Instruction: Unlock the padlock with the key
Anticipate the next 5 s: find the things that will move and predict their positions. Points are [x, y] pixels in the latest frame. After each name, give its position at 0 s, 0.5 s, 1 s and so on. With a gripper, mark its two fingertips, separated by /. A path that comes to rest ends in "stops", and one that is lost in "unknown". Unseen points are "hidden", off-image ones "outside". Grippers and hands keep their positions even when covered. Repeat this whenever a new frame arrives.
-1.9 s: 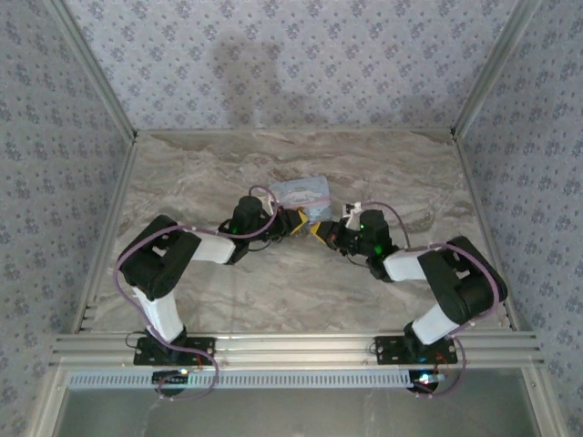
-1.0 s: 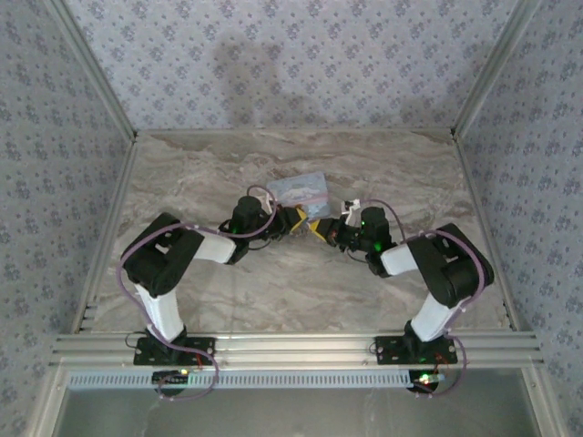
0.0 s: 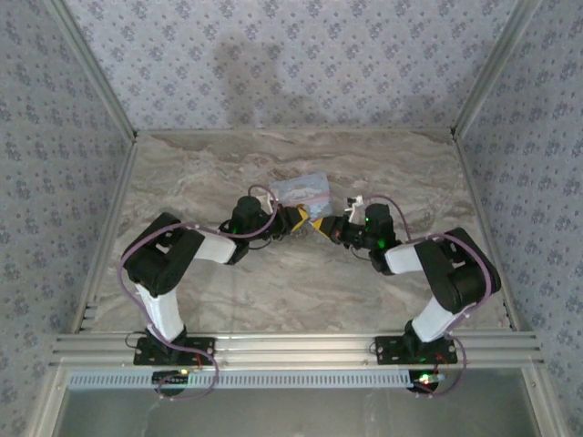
light blue tin box: [302, 198] [301, 196] [305, 198] [312, 203] stops
small silver key: [311, 222] [309, 221] [307, 223] [315, 222] [312, 235] [313, 231] [314, 228] [315, 228] [316, 227] [322, 224] [327, 224]
robot's right gripper: [315, 224]/[315, 225] [312, 225]/[312, 225] [309, 225]/[309, 225] [319, 223]/[319, 224] [314, 240]/[314, 240] [315, 239]/[316, 239] [316, 234]/[317, 234] [315, 233]/[315, 233] [313, 232]/[313, 233] [331, 225]/[331, 225] [332, 226]/[332, 227]

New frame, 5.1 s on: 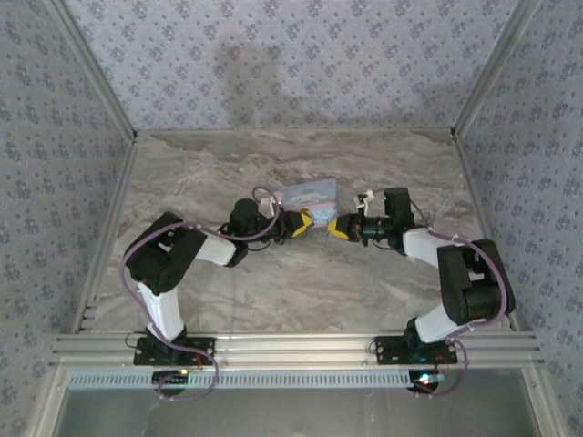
light blue tin box: [309, 204] [307, 203] [309, 204] [308, 207] [308, 210] [308, 213] stops
small padlock: [308, 217] [307, 216] [308, 217] [307, 222] [306, 228] [305, 233] [306, 239] [302, 238] stops
small silver key: [328, 224] [334, 221] [326, 223] [325, 227] [323, 232] [320, 239] [310, 258] [306, 258] [299, 251] [300, 247] [300, 245]
robot's left gripper: [309, 222]/[310, 221] [309, 221]/[309, 220] [309, 222]/[310, 221] [309, 222]/[309, 221] [308, 226]/[309, 225] [303, 239]/[304, 238] [302, 241]/[305, 239] [284, 251]/[292, 246] [286, 228]/[292, 227] [297, 240]/[300, 240] [302, 237]/[302, 237]
robot's right gripper: [329, 228]/[329, 228] [336, 223]/[336, 224] [327, 227]/[327, 227] [330, 221]/[330, 222] [336, 221]/[337, 221] [319, 246]/[319, 246] [311, 265]/[311, 265] [308, 262]/[308, 262] [300, 252]/[300, 251] [300, 250]/[300, 250] [303, 246]/[304, 245]

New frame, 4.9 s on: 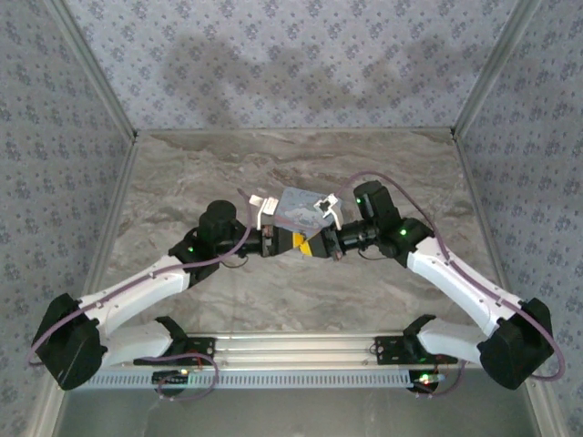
small silver key: [301, 247] [299, 238] [298, 229] [297, 219] [296, 218] [295, 217] [294, 217] [294, 217] hidden hidden hidden
robot's left gripper: [302, 240]/[302, 240] [299, 223]/[299, 223] [299, 214]/[299, 214] [297, 214]/[297, 214] [293, 211]/[293, 211] [292, 211]/[292, 211] [290, 210]/[290, 210] [281, 215]/[289, 211] [274, 238]/[298, 235] [287, 241]/[310, 247] [299, 241]/[322, 251]
robot's right gripper: [302, 249]/[302, 248] [313, 234]/[320, 231] [303, 223]/[310, 220] [299, 221]/[303, 219] [296, 220]/[301, 218] [294, 220]/[298, 218] [295, 218]/[295, 218] [307, 214]/[307, 213] [344, 197]/[344, 197] [338, 183]/[339, 183] [336, 187]/[337, 187]

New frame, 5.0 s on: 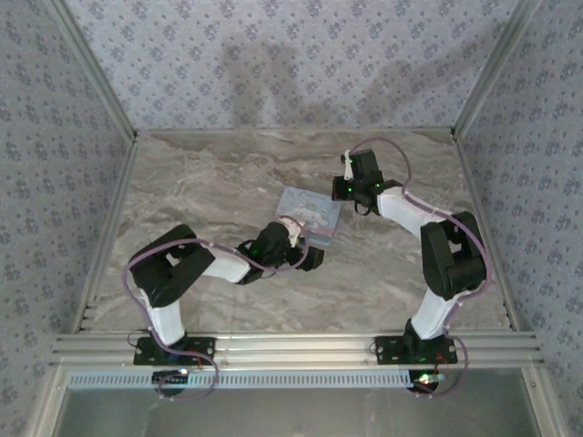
light blue tin box: [309, 217] [312, 212] [315, 211] [318, 210] [319, 209] [320, 209] [321, 209] [324, 208] [326, 208] stops
small padlock: [302, 238] [308, 236] [312, 234] [317, 232] [318, 231] [319, 231] [319, 229] [322, 222] [323, 219] stops
small silver key: hidden hidden hidden hidden hidden hidden [347, 220] [339, 236] [332, 236] [330, 231] [328, 227]
robot's left gripper: [299, 241]/[322, 251] [308, 238]/[327, 249] [317, 237]/[330, 244] [320, 236]/[328, 238] [323, 234]/[325, 235] [321, 234]/[322, 234] [319, 235]/[321, 235] [322, 226]/[323, 225] [323, 223]/[324, 222] stops
robot's right gripper: [336, 187]/[337, 187] [333, 188]/[333, 188] [329, 189]/[330, 189] [328, 189]/[329, 189] [328, 189]/[329, 189] [338, 192]/[338, 192] [350, 225]/[350, 225] [340, 241]/[340, 241] [334, 239]/[334, 240] [331, 233]/[331, 233] [331, 230]/[331, 230]

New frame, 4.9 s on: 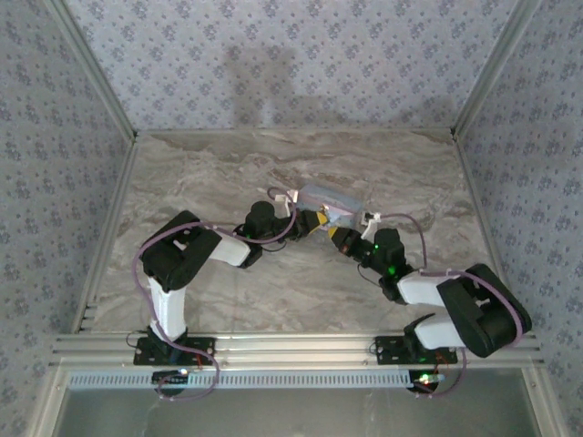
light blue tin box: [329, 208] [329, 208] [329, 208] [330, 208] [329, 207] [328, 206] [327, 204] [326, 203] [324, 202] [321, 200] [318, 198]
small padlock: [324, 215] [325, 214] [325, 214] [325, 213] [325, 213] [324, 211] [323, 210] [322, 209] [322, 208] [319, 205] [318, 203]
small silver key: [328, 227] [329, 226] [330, 226] [331, 226] [330, 225] [329, 223] [328, 222] [328, 220] [327, 219] [325, 217] [323, 215]
robot's left gripper: [324, 219]/[325, 219] [325, 218]/[325, 217] [325, 217]/[326, 216] [325, 217]/[326, 216] [325, 218]/[326, 217] [325, 217]/[325, 216] [323, 214]/[324, 213] [323, 213]/[323, 213] [322, 213]/[323, 212] [320, 210]/[321, 209] [319, 209]/[319, 208]
robot's right gripper: [331, 231]/[331, 231] [331, 230]/[331, 230] [333, 230]/[333, 230] [334, 229]/[334, 229] [333, 230]/[333, 230] [332, 228]/[332, 229] [331, 225]/[331, 225] [332, 222]/[332, 222] [330, 223]/[330, 223] [328, 219]/[328, 219] [326, 219]/[326, 219]

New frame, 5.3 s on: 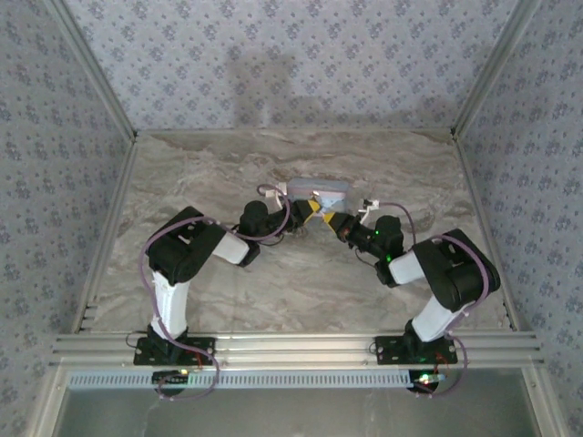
small silver key: [322, 214] [321, 213] [327, 221] [336, 226] [337, 225] [333, 224] [329, 223] [325, 222] stops
robot's right gripper: [325, 216]/[325, 217] [323, 214]/[323, 214] [328, 227]/[328, 227] [344, 227]/[344, 227] [340, 228]/[340, 228] [337, 235]/[337, 235] [332, 230]/[333, 230] [327, 223]/[327, 223] stops

